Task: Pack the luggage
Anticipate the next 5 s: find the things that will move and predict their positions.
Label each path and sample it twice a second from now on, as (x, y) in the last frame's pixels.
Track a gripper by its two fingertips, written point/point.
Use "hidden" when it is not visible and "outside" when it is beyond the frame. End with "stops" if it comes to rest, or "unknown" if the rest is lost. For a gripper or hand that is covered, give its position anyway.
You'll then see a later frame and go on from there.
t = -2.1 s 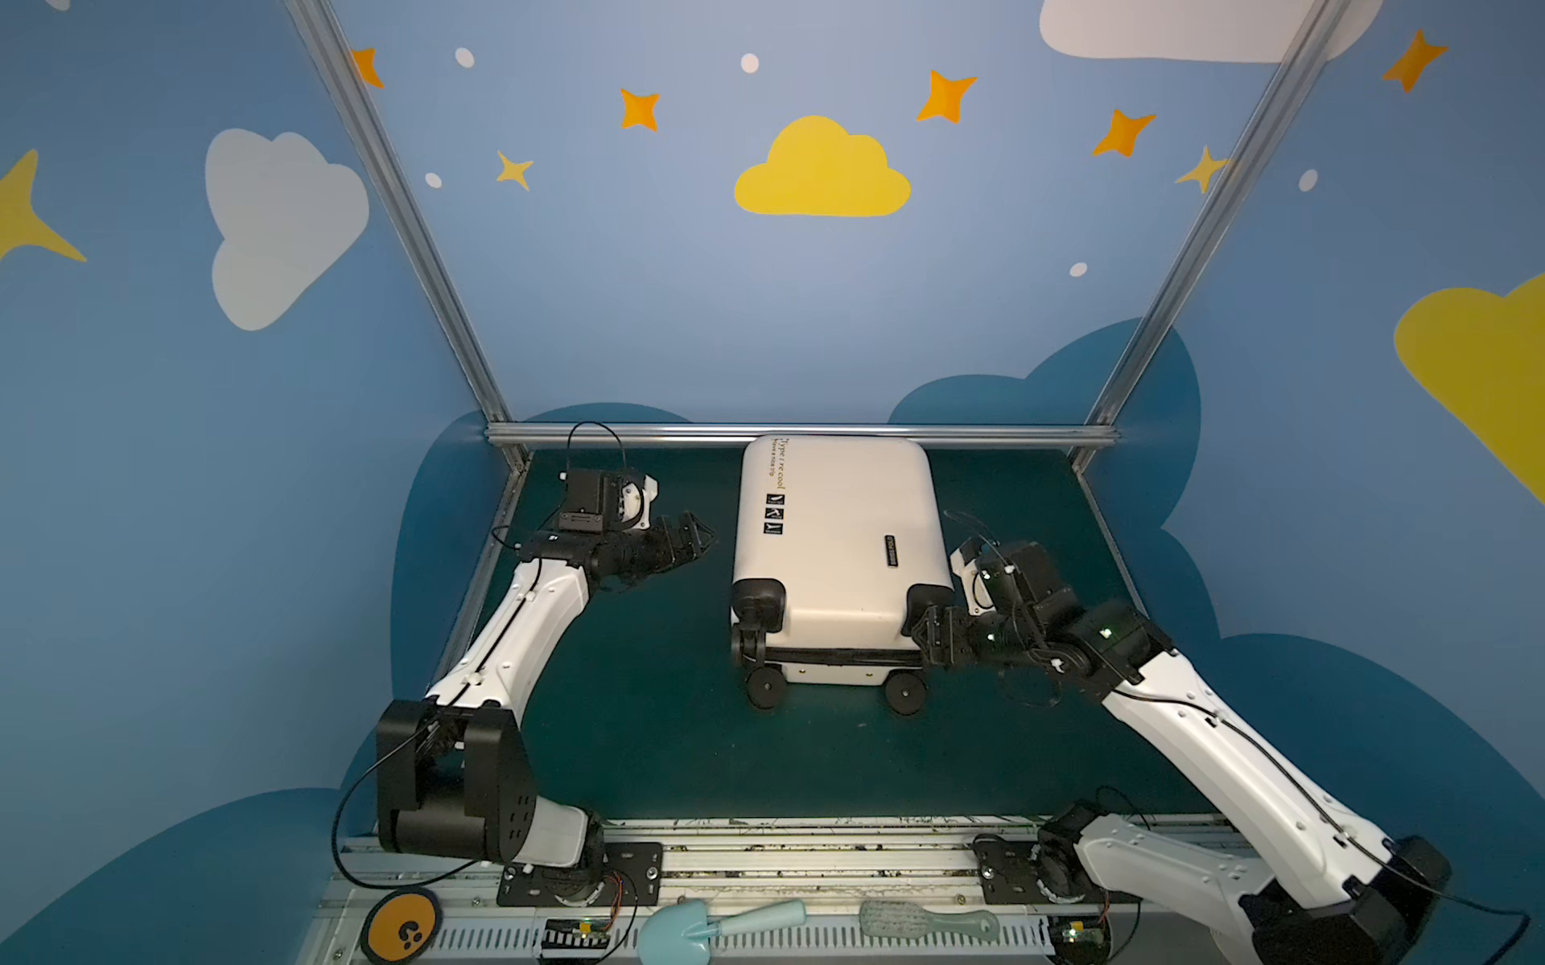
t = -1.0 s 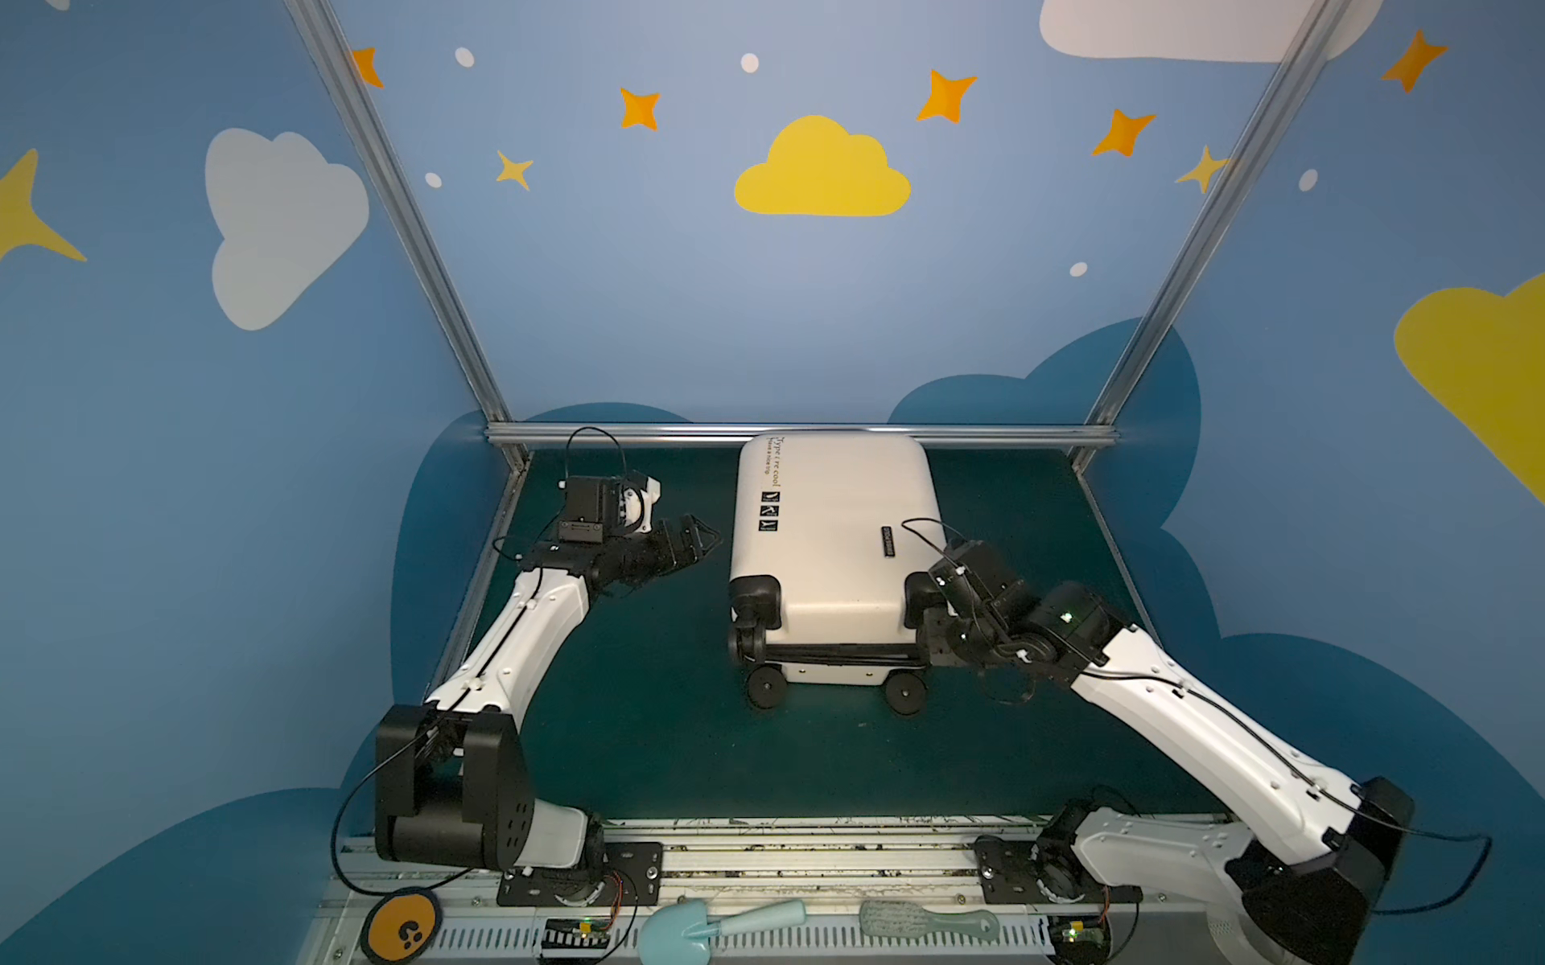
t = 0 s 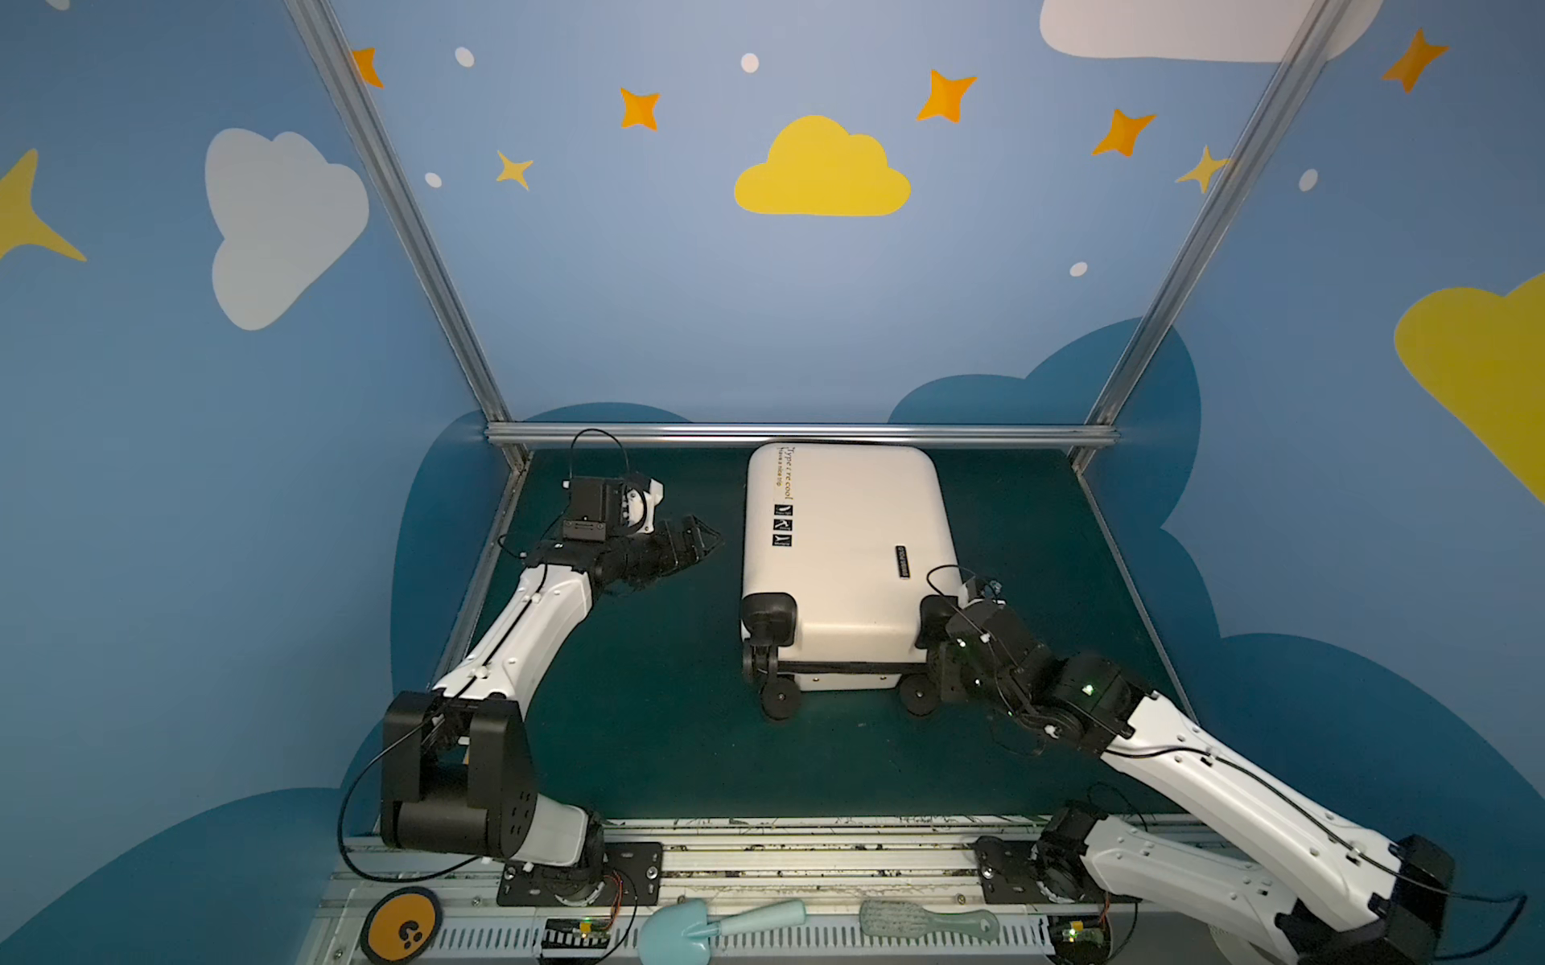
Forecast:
left gripper: (710, 526)/(719, 548) (703, 557)/(710, 579) (709, 634)/(716, 661) (730, 699)/(734, 729) (745, 682)/(728, 731) (747, 683)/(727, 730) (759, 689)/(738, 730) (766, 674)/(748, 714) (770, 662)/(757, 697) stops

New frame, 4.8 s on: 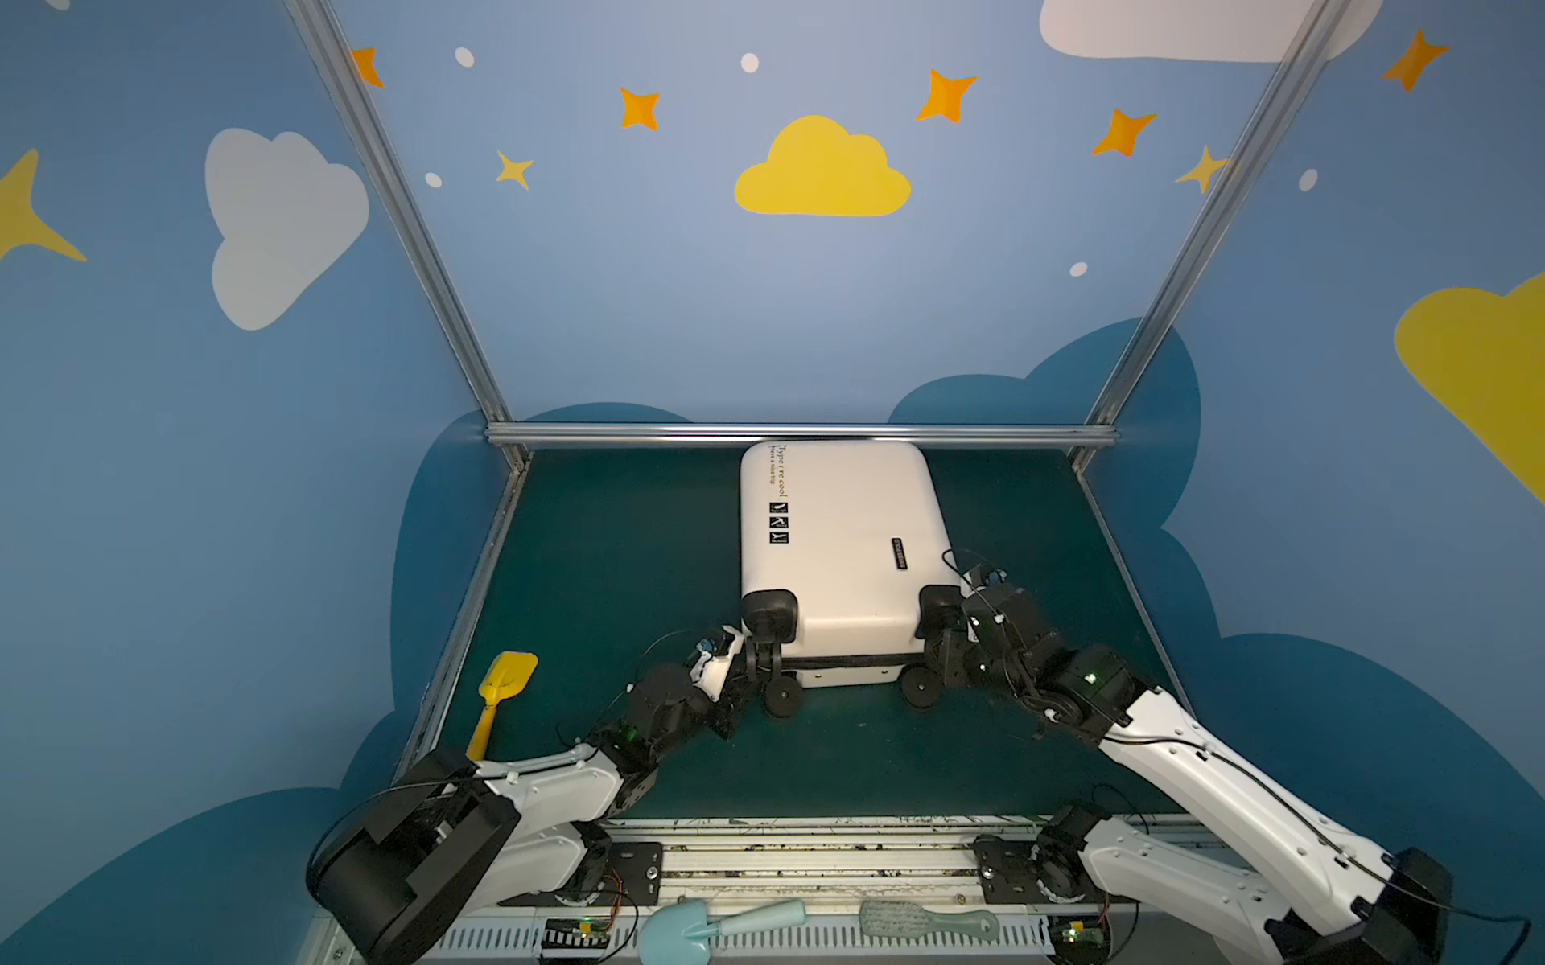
left gripper: (770, 661)/(758, 690) (770, 661)/(758, 690) (762, 664)/(751, 693) (754, 667)/(744, 697) (746, 674)/(738, 704) (765, 674)/(756, 703) (795, 685)/(788, 708) (869, 683)/(862, 702) (894, 700)/(877, 725) (833, 723)/(811, 760) (803, 717)/(791, 747)

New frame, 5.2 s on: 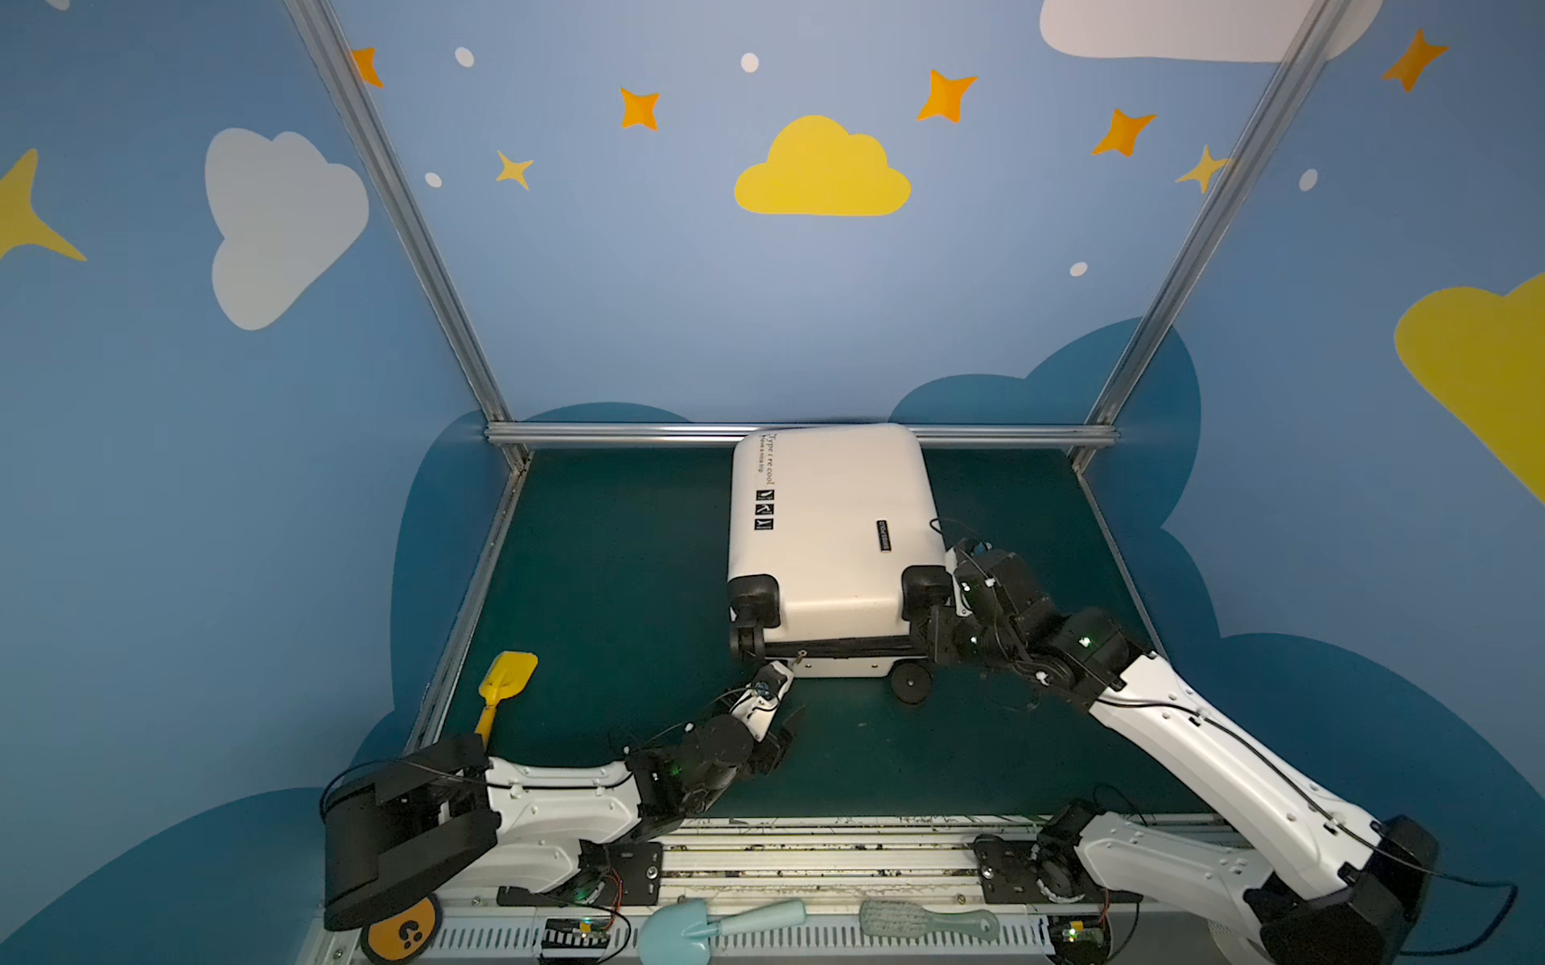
left gripper: (799, 712)/(792, 736) (818, 683)/(814, 706) (813, 675)/(813, 692) (807, 667)/(811, 681) (806, 661)/(813, 673) (827, 661)/(834, 673) (864, 660)/(870, 672) (910, 656)/(914, 669) (930, 655)/(936, 670) (936, 687)/(938, 707) (931, 710)/(925, 736)
right gripper: (925, 615)/(932, 659) (925, 615)/(932, 659) (924, 615)/(932, 659) (923, 615)/(930, 659) (923, 615)/(930, 659) (924, 617)/(931, 660) (925, 619)/(932, 662) (927, 621)/(935, 663) (935, 621)/(941, 661) (980, 598)/(982, 628) (991, 591)/(992, 614)

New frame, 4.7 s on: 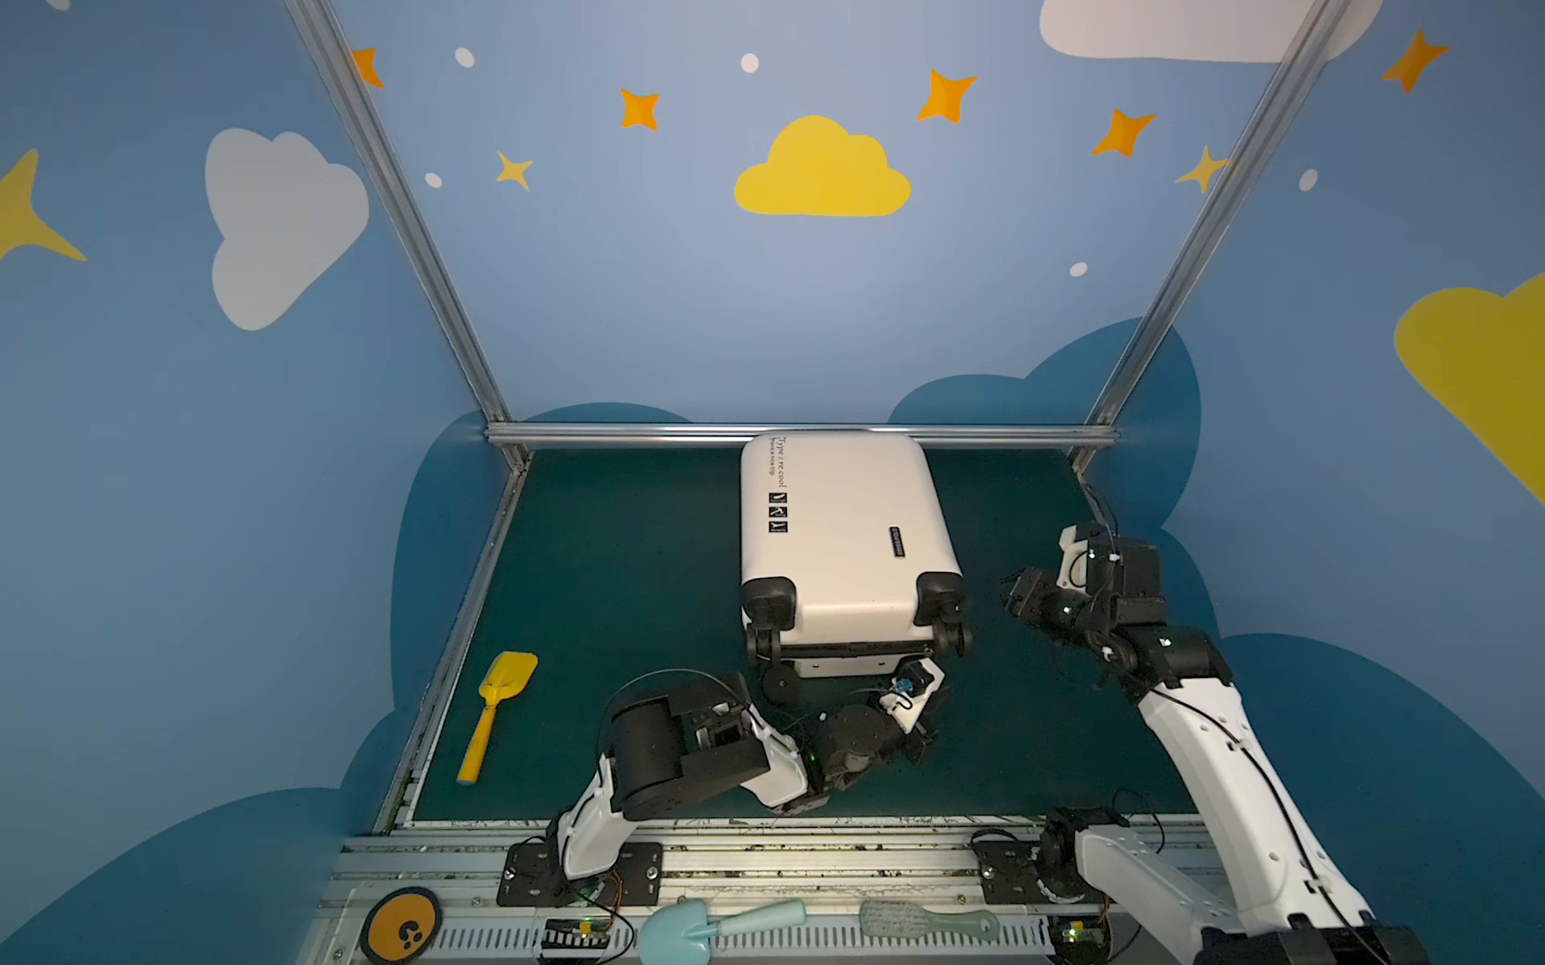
left gripper: (939, 707)/(937, 731) (926, 712)/(917, 739) (913, 716)/(898, 748) (900, 711)/(883, 744) (886, 691)/(875, 723) (881, 667)/(881, 691) (881, 658)/(887, 675) stops
right gripper: (1007, 584)/(1007, 608) (981, 595)/(983, 618) (955, 606)/(958, 628) (934, 616)/(940, 637) (922, 624)/(929, 644) stops

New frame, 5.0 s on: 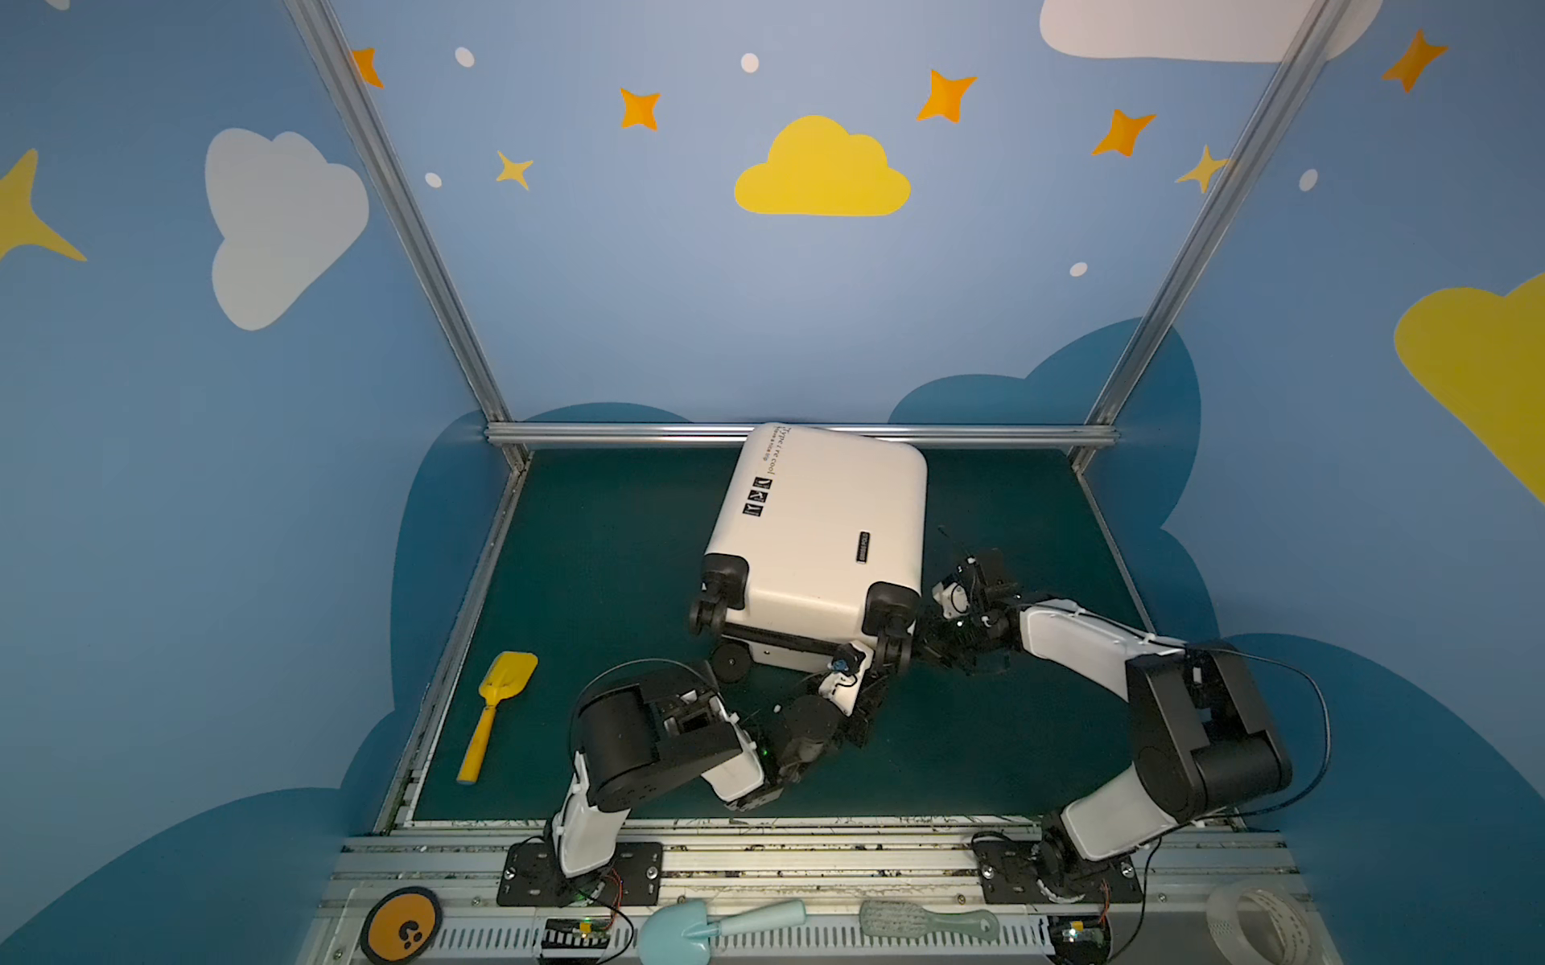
left gripper: (881, 656)/(888, 671) (881, 656)/(888, 671) (885, 660)/(891, 677) (889, 664)/(894, 683) (896, 667)/(899, 686) (911, 679)/(909, 702) (923, 687)/(917, 712) (918, 718)/(913, 749) (858, 680)/(890, 739) (791, 622)/(851, 717) (817, 638)/(881, 714)

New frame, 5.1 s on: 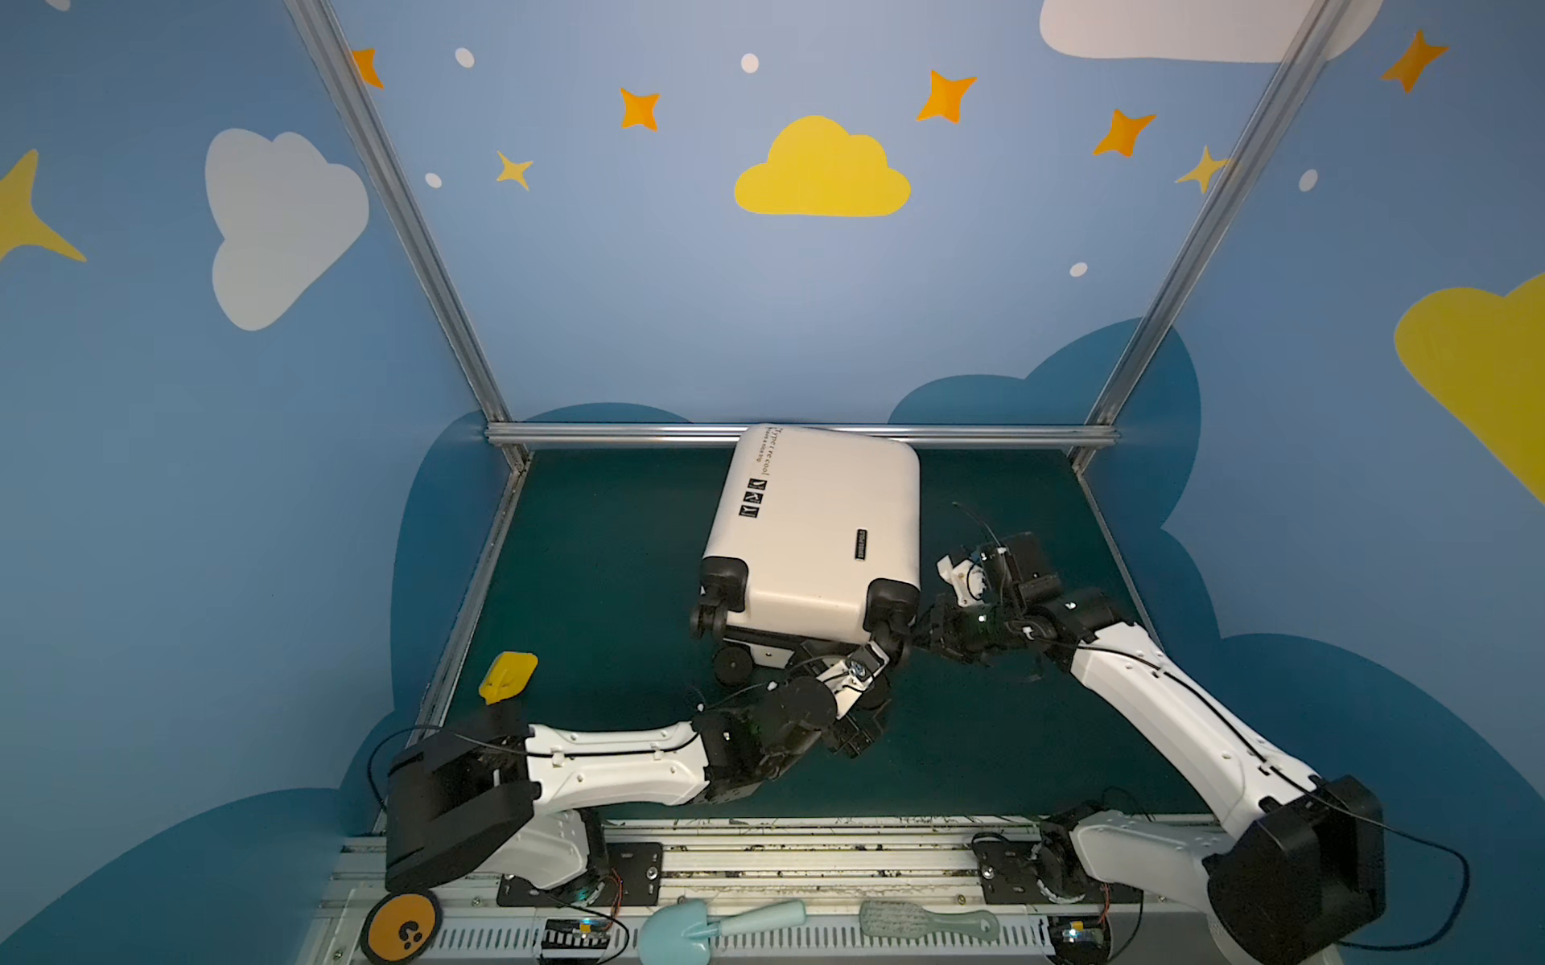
left gripper: (826, 642)/(891, 712) (862, 632)/(908, 714) (876, 625)/(908, 693) (883, 621)/(908, 685) stops
right gripper: (908, 627)/(920, 647) (910, 625)/(920, 644) (914, 625)/(923, 644) (922, 631)/(930, 650) (920, 653)/(928, 673) (911, 664)/(920, 684) (908, 663)/(917, 683) (908, 663)/(917, 683) (913, 647)/(921, 668) (916, 624)/(923, 646) (921, 557)/(926, 575)

